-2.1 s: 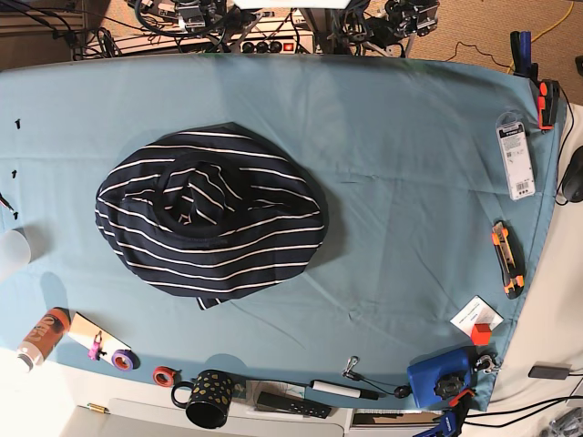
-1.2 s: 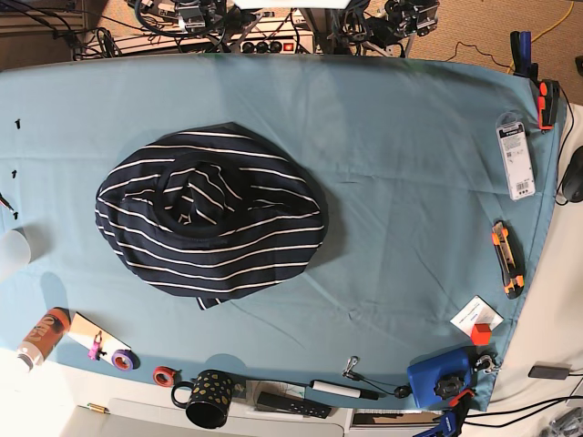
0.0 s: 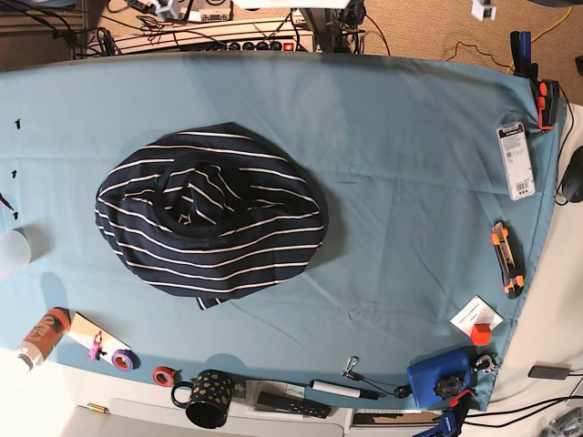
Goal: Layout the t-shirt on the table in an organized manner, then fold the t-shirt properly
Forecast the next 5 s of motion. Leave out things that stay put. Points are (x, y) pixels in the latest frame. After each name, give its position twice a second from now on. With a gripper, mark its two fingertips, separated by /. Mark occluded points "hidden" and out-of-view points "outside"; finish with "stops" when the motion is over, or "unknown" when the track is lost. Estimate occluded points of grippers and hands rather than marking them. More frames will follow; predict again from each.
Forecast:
navy striped t-shirt: (210, 216) (210, 216) (210, 216) (210, 216) (210, 216) (210, 216) (210, 216) (206, 218) (189, 227) (167, 232) (169, 230)
robot's left gripper: outside outside (440, 17)/(439, 16) (443, 98)/(442, 98) (476, 143)/(447, 130) (483, 156)/(455, 145) (435, 175)/(407, 162) (391, 172)/(364, 157) (391, 173)/(364, 157) (375, 169)/(349, 150) (375, 170)/(349, 151)
robot's right gripper: outside outside (207, 23)/(206, 24) (162, 85)/(161, 85) (164, 108)/(141, 121) (189, 154)/(168, 166) (172, 200)/(150, 210) (152, 190)/(143, 194) (97, 252)/(94, 253) (93, 230)/(73, 234) (150, 244)/(128, 251)

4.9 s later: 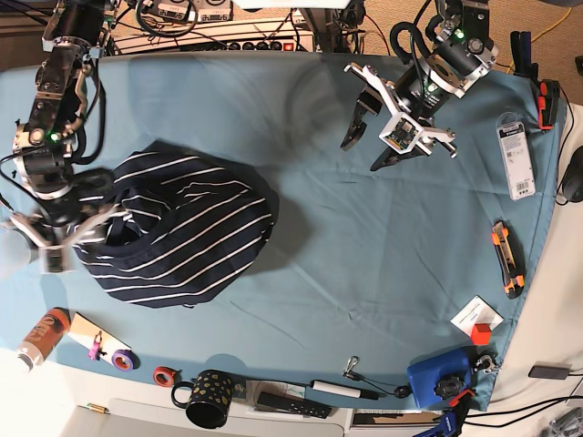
navy striped t-shirt: (169, 230) (169, 230) (169, 230) (169, 230) (169, 230) (169, 230) (166, 231) (154, 232) (137, 233) (120, 234) (112, 233)
robot's left gripper: (375, 170)/(349, 151) (375, 170)/(349, 151) (379, 176)/(352, 158) (379, 176)/(352, 157) (379, 175)/(352, 157) (377, 174)/(351, 156) (377, 174)/(351, 156) (377, 174)/(351, 156) (373, 174)/(347, 155) (280, 176)/(260, 154) (212, 241)/(193, 219)
robot's right gripper: (97, 254)/(75, 256) (201, 201)/(180, 211) (206, 191)/(184, 200) (192, 182)/(169, 182) (209, 172)/(181, 174) (207, 187)/(181, 182) (212, 200)/(187, 194) (196, 199)/(193, 198) (136, 253)/(133, 253) (12, 237)/(10, 235) outside

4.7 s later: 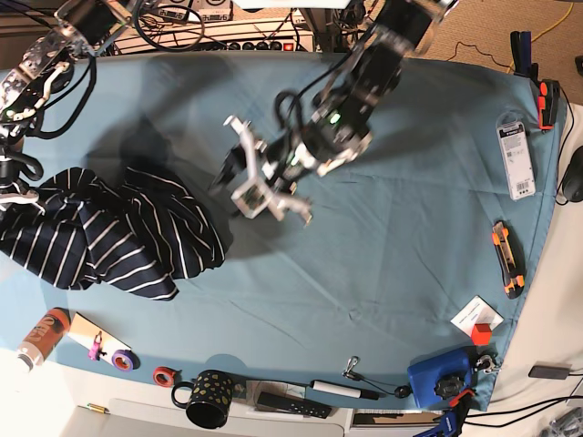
navy striped t-shirt: (113, 233) (112, 232) (111, 231) (111, 231) (111, 231) (112, 233) (153, 255) (180, 264) (197, 264) (191, 263) (186, 263)
robot's left gripper: (237, 213)/(218, 190) (226, 267)/(205, 248) (216, 275)/(196, 255) (229, 272)/(202, 250) (220, 268)/(193, 247) (217, 257)/(216, 256) (257, 310)/(255, 309) (393, 396)/(391, 396) (362, 377)/(346, 372) (292, 312)/(267, 296) (307, 319)/(280, 305)
robot's right gripper: (9, 221)/(7, 220) outside outside outside outside outside (4, 222)/(3, 221) (27, 299)/(25, 298) (53, 326)/(51, 325) (27, 300)/(26, 298) (20, 264)/(19, 263)

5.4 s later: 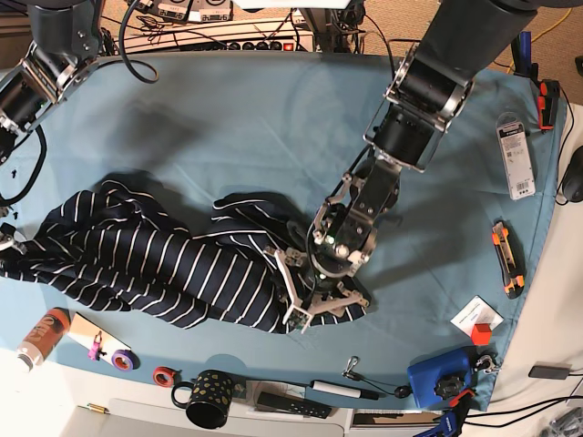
navy striped t-shirt: (186, 262) (186, 260) (177, 269) (203, 304) (206, 303) (191, 278) (235, 247) (245, 238) stops
robot's left gripper: (313, 319)/(286, 305) (307, 313)/(289, 303) (330, 352)/(329, 351) (370, 405)/(369, 405) (355, 410)/(354, 410) (353, 309)/(352, 309) (353, 191)/(352, 190) (360, 170)/(339, 160) (350, 192)/(330, 181) stops
robot's right gripper: (20, 262)/(19, 261) (22, 245)/(20, 245) (5, 252)/(4, 251) (8, 350)/(7, 349) (21, 347)/(19, 346) (17, 284)/(16, 284) (70, 178)/(68, 178) (115, 154)/(103, 153) (28, 229)/(17, 226) (86, 251)/(66, 250) (82, 247)/(63, 243)

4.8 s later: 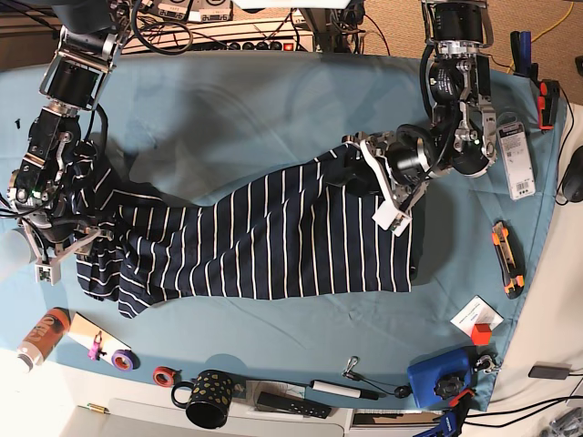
navy striped t-shirt: (246, 235) (246, 235) (246, 235) (246, 235) (246, 235) (246, 235) (246, 235) (247, 234) (243, 228) (238, 221) (237, 218)
robot's right gripper: (96, 248)/(76, 245) (89, 250)/(70, 246) (112, 228)/(95, 225) (95, 253)/(94, 253) (97, 261)/(78, 258) (106, 244)/(89, 240) (113, 249)/(105, 248) (125, 235)/(124, 235) (160, 140)/(159, 140) (157, 126)/(137, 138) (126, 173)/(105, 177)

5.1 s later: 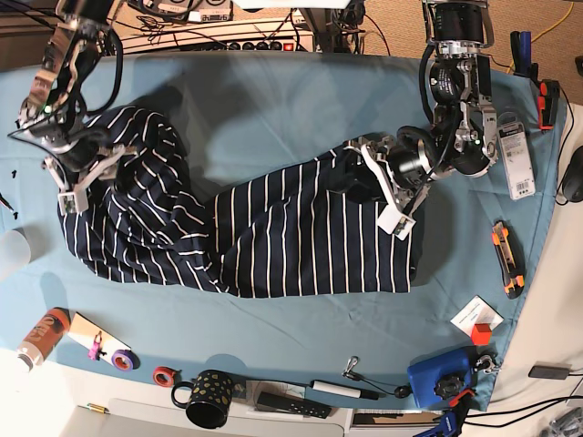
navy striped t-shirt: (237, 218) (237, 218) (237, 218) (237, 218) (237, 218) (237, 218) (237, 218) (237, 218) (237, 218) (237, 220) (225, 229)
robot's left gripper: (350, 201)/(330, 191) (351, 211)/(330, 202) (351, 211)/(330, 201) (349, 211)/(328, 200) (348, 211)/(328, 199) (348, 210)/(328, 199) (348, 210)/(328, 199) (347, 204)/(328, 192) (361, 180)/(343, 164) (353, 187)/(352, 187) (387, 272)/(386, 272)
robot's right gripper: (128, 180)/(108, 183) (132, 187)/(117, 190) (124, 203)/(124, 203) (121, 177)/(97, 183) (135, 199)/(114, 200) (162, 188)/(141, 192) (157, 208)/(155, 209) (175, 178)/(172, 179) (97, 172)/(95, 173) (92, 171)/(90, 172) (69, 182)/(67, 183)

